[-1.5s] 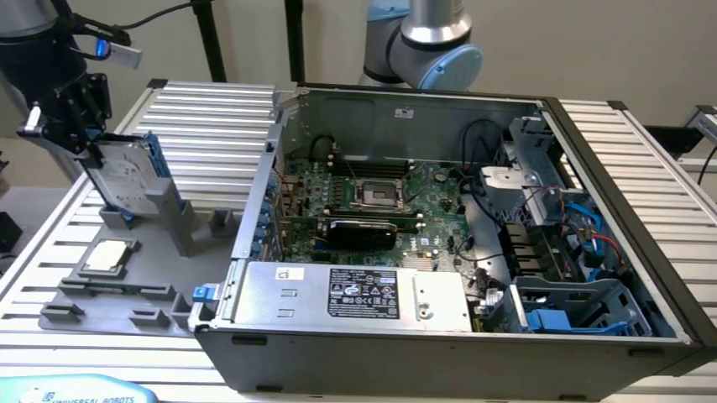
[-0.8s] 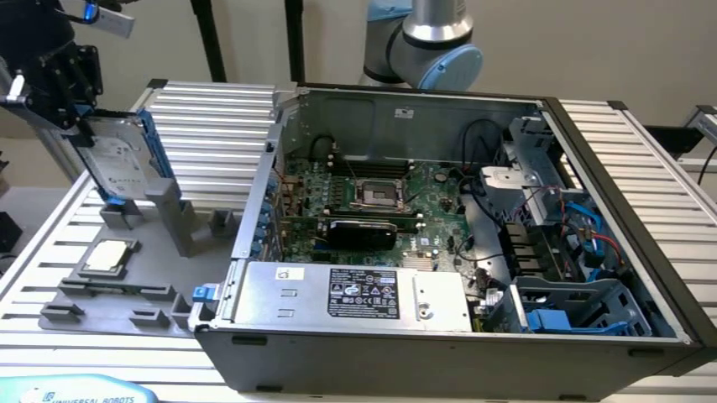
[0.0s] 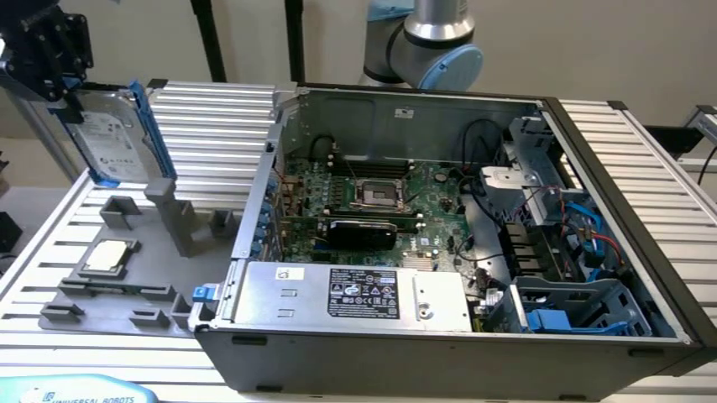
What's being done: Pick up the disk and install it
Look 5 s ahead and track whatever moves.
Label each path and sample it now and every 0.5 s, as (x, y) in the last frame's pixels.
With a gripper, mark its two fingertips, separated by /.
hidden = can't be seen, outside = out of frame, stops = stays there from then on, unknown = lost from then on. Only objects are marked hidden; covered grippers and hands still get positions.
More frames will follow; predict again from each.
hard disk in blue caddy: (114, 135) (118, 119) (122, 102) (126, 86) (135, 74) (151, 68) (168, 63) (184, 57) (205, 58) (226, 58) (247, 59)
gripper: (85, 112)/(75, 123) (79, 96)/(68, 107) (80, 79)/(69, 89) (91, 60)/(80, 71) (102, 41)/(91, 51) (116, 27)/(105, 37) (135, 23)/(125, 33) (156, 21)/(146, 31) (177, 20)/(169, 30) (199, 20)/(191, 30) (221, 22)/(214, 32)

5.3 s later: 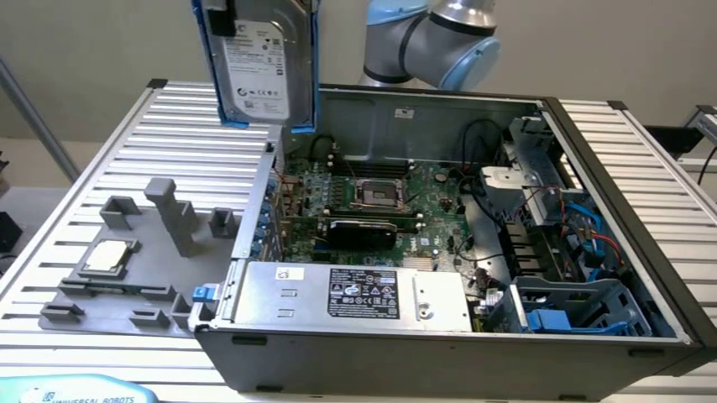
hard disk in blue caddy: (260, 59) (283, 62) (306, 65) (329, 68) (354, 71) (382, 75) (409, 79) (433, 84) (456, 90) (477, 97) (496, 106)
gripper: (234, 24)/(228, 34) (256, 27)/(251, 37) (279, 31)/(275, 41) (302, 34)/(299, 44) (325, 37)/(323, 48) (349, 41)/(348, 52) (373, 45)/(373, 56) (397, 49)/(398, 61) (419, 55)/(422, 67) (439, 62)/(442, 75) (456, 70)/(460, 84)

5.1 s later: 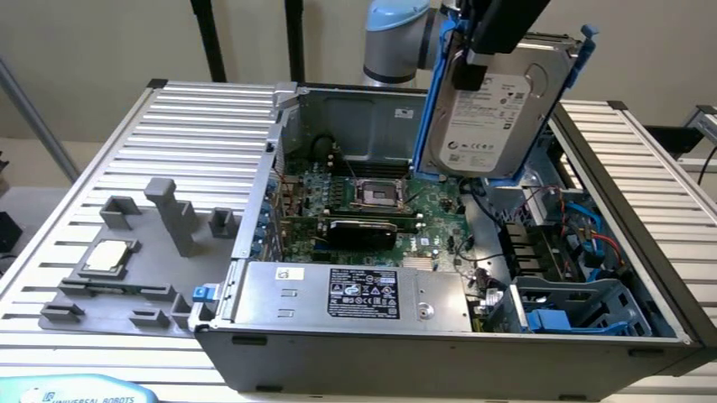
hard disk in blue caddy: (500, 107) (521, 119) (542, 130) (563, 141) (584, 152) (600, 166) (616, 181) (632, 195) (641, 204) stops
gripper: (459, 71)/(464, 86) (477, 80)/(482, 95) (494, 90)/(501, 106) (521, 104)/(529, 122) (545, 118)/(555, 137) (568, 130)/(580, 151) (593, 141)/(607, 163) (620, 153)/(636, 175) (635, 166)/(651, 190) stops

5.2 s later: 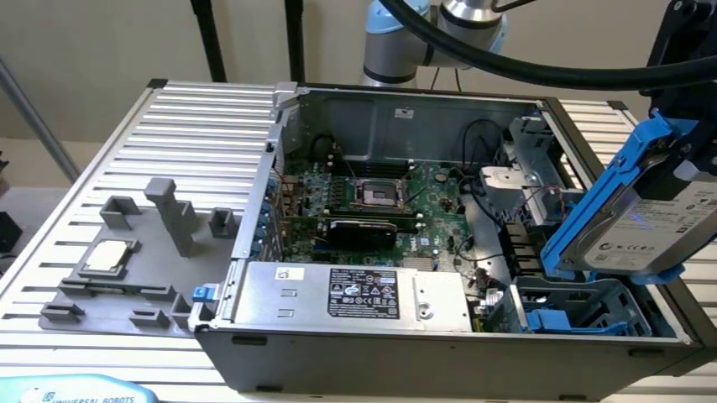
hard disk in blue caddy: (643, 207) (641, 210) (635, 216) (627, 224) (625, 226) (622, 228) (618, 232) (615, 236) (612, 240) (610, 242) (608, 244)
gripper: (635, 167)/(651, 191) (634, 168)/(650, 192) (627, 177)/(642, 200) (619, 185)/(634, 209) (617, 188)/(632, 211) (615, 190)/(629, 213) (608, 197)/(622, 220) (605, 201)/(618, 224) (602, 206)/(615, 229) (600, 209)/(613, 232) (599, 211)/(612, 234)

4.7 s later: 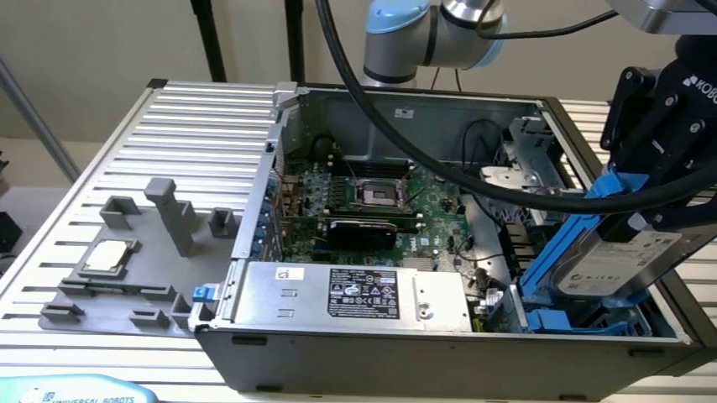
hard disk in blue caddy: (609, 243) (607, 245) (605, 247) (603, 249) (602, 251) (599, 253) (597, 256) (594, 259) (591, 261) (589, 264) (586, 266)
gripper: (600, 210)/(613, 233) (599, 212)/(611, 235) (596, 214)/(609, 237) (594, 216)/(607, 239) (592, 218)/(605, 242) (590, 221)/(602, 244) (587, 224)/(599, 247) (584, 226)/(596, 249) (580, 229)/(592, 251) (576, 231)/(589, 254) (574, 233)/(586, 256)

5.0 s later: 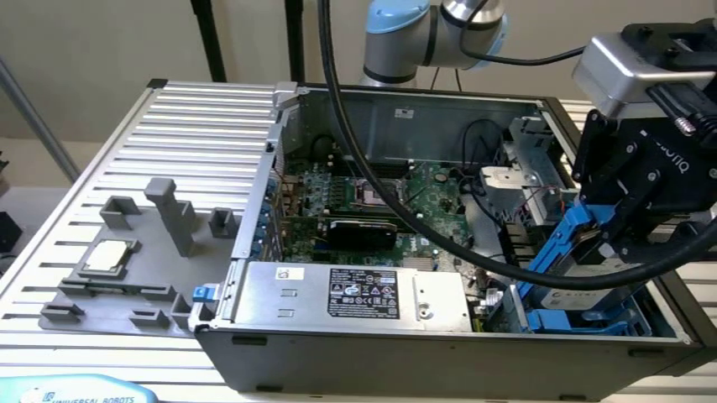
hard disk in blue caddy: (586, 266) (585, 269) (583, 271) (580, 276) (563, 304) (552, 321) stops
gripper: (574, 233)/(586, 256) (572, 235)/(585, 258) (572, 234)/(586, 259) (572, 234)/(587, 260) (569, 226)/(592, 266) (576, 226)/(600, 266) (583, 226)/(607, 266) (583, 226)/(607, 266) (583, 226)/(607, 266) (585, 226)/(608, 266) (604, 226)/(629, 266)

